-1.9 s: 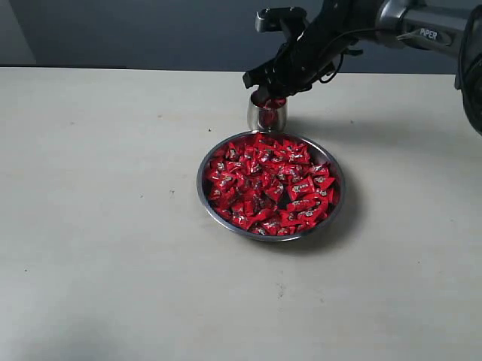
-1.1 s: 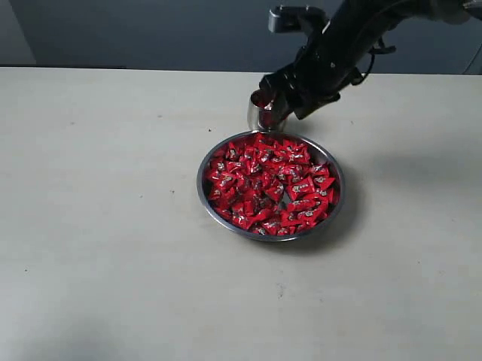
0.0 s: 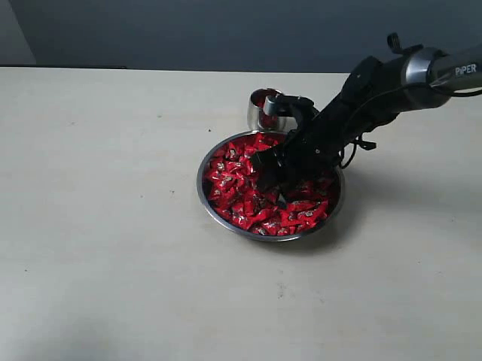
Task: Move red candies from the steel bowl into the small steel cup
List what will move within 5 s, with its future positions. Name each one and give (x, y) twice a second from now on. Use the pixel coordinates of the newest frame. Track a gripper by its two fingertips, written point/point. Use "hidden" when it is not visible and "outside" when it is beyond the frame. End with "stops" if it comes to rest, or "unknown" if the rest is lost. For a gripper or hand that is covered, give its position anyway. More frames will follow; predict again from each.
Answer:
red wrapped candy: (271, 191) (264, 155) (280, 62) (262, 85) (261, 96) hidden hidden (261, 96) stops
red wrapped candy: (250, 206) (250, 206) (250, 206) (250, 206) (250, 206) (250, 206) (250, 206) (249, 206) (247, 207) (246, 188) (260, 113)
robot's right gripper: (255, 191)/(277, 190) (268, 167)/(269, 167) (270, 55)/(271, 54) (245, 90)/(266, 86) (253, 111)/(265, 110) (254, 194)/(266, 193) (237, 198)/(251, 193) (239, 206)/(254, 201) (237, 213)/(252, 209) (245, 204)/(245, 204) (260, 108)/(260, 108)

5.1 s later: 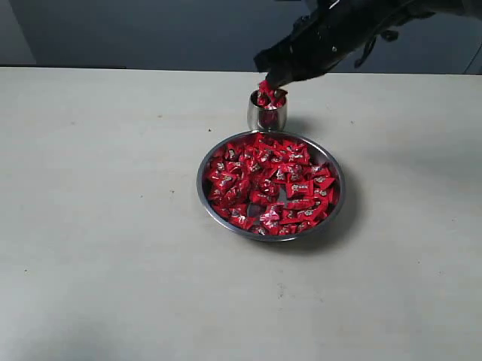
red wrapped candy: (267, 89) (261, 86) (262, 91) hidden hidden (262, 91) (262, 91) hidden (261, 95) stops
red wrapped candy: (261, 199) (261, 199) (261, 199) (261, 199) (261, 199) (261, 199) (261, 199) (264, 134) (267, 102) (266, 96) (265, 95)
robot's right gripper: (267, 84)/(267, 84) (263, 82)/(263, 82) (258, 76)/(273, 76) (273, 93)/(289, 95) (266, 165)/(282, 166) (242, 192)/(257, 185) (250, 203)/(264, 196) (245, 172)/(254, 168) (263, 73)/(271, 72) (260, 99)/(269, 98) (266, 69)/(286, 67)

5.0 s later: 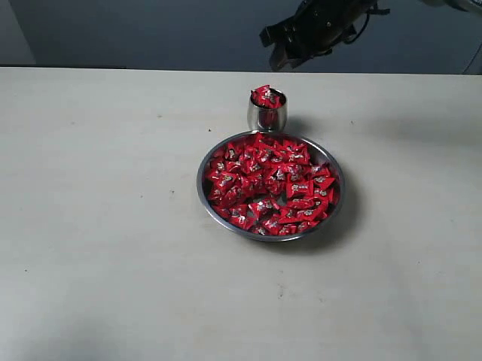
red wrapped candy: (273, 185) (273, 185) (273, 185) (276, 180) (276, 150) (276, 114) (278, 99) stops
robot's right gripper: (266, 69)/(286, 67) (270, 95)/(290, 94) (251, 181)/(271, 175) (260, 185)/(267, 182) (268, 126)/(270, 125) (267, 83)/(268, 83) (256, 86)/(274, 84) (280, 52)/(301, 50) (356, 13)/(356, 13) (449, 28)/(450, 28) outside

